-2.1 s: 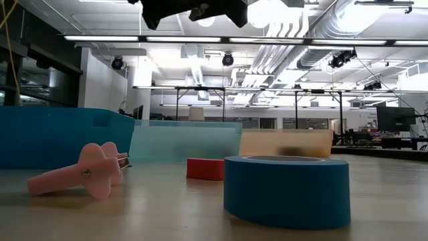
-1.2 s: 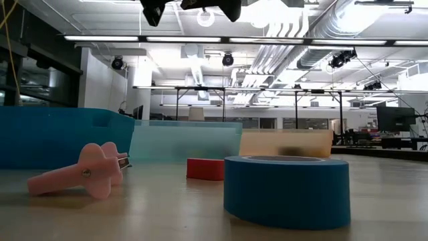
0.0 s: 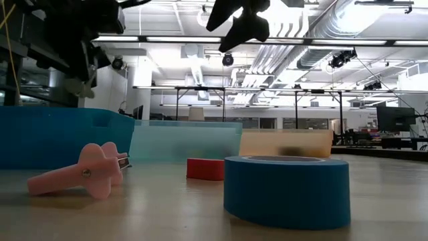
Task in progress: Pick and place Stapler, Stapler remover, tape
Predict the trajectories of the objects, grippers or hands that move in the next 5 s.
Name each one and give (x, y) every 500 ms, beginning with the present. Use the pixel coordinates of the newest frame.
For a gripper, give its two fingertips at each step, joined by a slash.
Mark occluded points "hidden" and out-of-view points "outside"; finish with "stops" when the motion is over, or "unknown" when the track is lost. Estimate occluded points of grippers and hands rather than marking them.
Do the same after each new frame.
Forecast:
blue tape roll: (287, 192) (287, 192) (287, 192) (287, 192) (287, 192) (287, 192) (287, 192) (288, 191) (320, 164) (302, 71) (276, 81)
whitish flower-shaped stapler: (80, 87) (79, 98) (78, 109) hidden hidden hidden hidden hidden hidden hidden hidden
robot's left gripper: (94, 82)/(89, 78) (80, 100)/(76, 96) (80, 118)/(73, 113) (89, 117)/(77, 109) (89, 119)/(69, 104) (88, 119)/(70, 104) (87, 119)/(70, 104) (84, 119)/(67, 102) (84, 119)/(68, 102) (85, 119)/(69, 102) (87, 119)/(71, 102)
robot's right gripper: (209, 30)/(220, 50) (220, 37)/(232, 56) (227, 30)/(240, 53) (258, 28)/(269, 53) (301, 46)/(302, 74) (303, 107)/(297, 126) (288, 157)/(278, 163) (276, 176)/(271, 176) (298, 169)/(296, 170) (294, 85)/(294, 86) (270, 77)/(271, 78)

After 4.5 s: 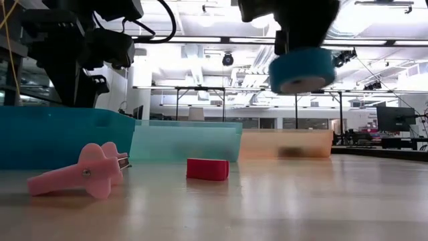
blue tape roll: (302, 71) (276, 81) (270, 95) (272, 110) (272, 126) (275, 139) (278, 147) (282, 150) stops
robot's left gripper: (85, 119)/(69, 102) (87, 119)/(71, 102) (92, 118)/(84, 101) (105, 114)/(107, 94) (145, 82)/(153, 59) (162, 64)/(174, 41) (163, 63)/(175, 41) (169, 59)/(181, 34) (167, 52)/(173, 22) (158, 55)/(158, 24) (149, 57)/(145, 27)
robot's right gripper: (294, 85)/(294, 86) (270, 77)/(271, 78) (274, 95)/(275, 95) (274, 115)/(275, 115) (272, 131)/(273, 130) (277, 132)/(279, 131) (275, 132)/(279, 131) (277, 117)/(281, 117) (296, 85)/(302, 88) (309, 54)/(318, 57) (325, 45)/(338, 50)

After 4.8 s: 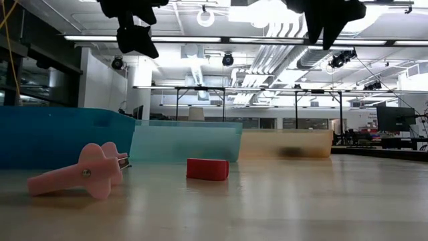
small pinkish-red tape roll: hidden hidden hidden hidden hidden hidden hidden hidden (426, 130) (317, 85) (273, 88)
robot's left gripper: (155, 55)/(152, 24) (138, 55)/(127, 23) (132, 54)/(121, 23) (132, 54)/(122, 23) (131, 54)/(121, 22) (130, 54)/(120, 21) (131, 54)/(123, 22) (131, 54)/(125, 22) (135, 53)/(130, 20) (142, 49)/(137, 17) (157, 43)/(165, 11)
robot's right gripper: (316, 45)/(327, 50) (315, 44)/(331, 53) (309, 55)/(328, 67) (306, 94)/(325, 105) (347, 163)/(366, 167) outside outside outside outside (309, 86)/(311, 88) (264, 84)/(265, 85)

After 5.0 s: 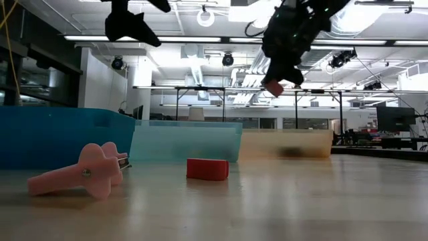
small pinkish-red tape roll: (273, 88) (267, 107) (262, 127) (259, 140) (264, 146) (267, 152) stops
robot's left gripper: (157, 43)/(165, 11) (169, 21)/outside (169, 18)/outside (167, 21)/outside (159, 26)/outside (129, 42)/(133, 9) (115, 65)/(100, 28) (102, 93)/(71, 68) (86, 107)/(33, 76) (80, 141)/(18, 120) (72, 162)/outside
robot's right gripper: (264, 84)/(265, 85) (248, 114)/(249, 115) (255, 134)/(256, 134) (257, 134)/(258, 135) (260, 133)/(265, 136) (264, 102)/(270, 106) (275, 52)/(282, 58) (285, 22)/(292, 29) outside/(297, 9) outside/(296, 5) outside/(293, 4)

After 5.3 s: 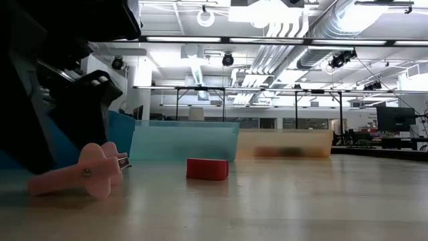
pink flower-shaped stapler: (82, 172) (82, 172) (105, 101) hidden hidden hidden hidden hidden hidden hidden hidden
robot's left gripper: (97, 161)/(36, 159) (98, 177)/(53, 185) (100, 119)/(87, 113) (93, 61)/(90, 62) (70, 107)/(70, 110) (59, 129)/(57, 132) (67, 120)/(64, 122) (72, 112)/(60, 113) (94, 58)/(88, 49) (74, 62)/(64, 44) (71, 59)/(60, 39)
robot's right gripper: outside/(293, 4) outside/(292, 4) outside/(292, 4) outside/(291, 5) outside/(290, 5) outside/(292, 6) outside/(291, 5) outside/(292, 6) (271, 6)/(276, 19) (256, 66)/(259, 77) (205, 151)/(218, 149)

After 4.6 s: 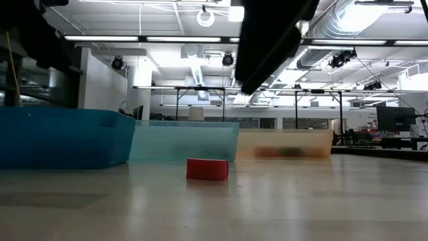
red staple remover: (207, 169) (207, 169) (207, 169) (202, 136) (198, 99) (206, 120) hidden hidden hidden hidden hidden
robot's left gripper: (71, 62)/(61, 44) (71, 61)/(60, 41) (68, 68)/(57, 48) (68, 68)/(56, 49) (69, 68)/(61, 48) (61, 69)/(48, 46) (85, 49)/(80, 27) (85, 48)/(80, 19) (91, 58)/(82, 24) (97, 47)/(85, 13) (111, 21)/outside
robot's right gripper: (244, 82)/(248, 93) (203, 162)/(217, 159) (204, 182)/(215, 177) (206, 155)/(209, 156) (197, 98)/(198, 100) (206, 122)/(206, 123) (208, 122)/(207, 123) (203, 132)/(203, 133) (206, 132)/(205, 135) (208, 122)/(207, 126) (199, 82)/(198, 89)

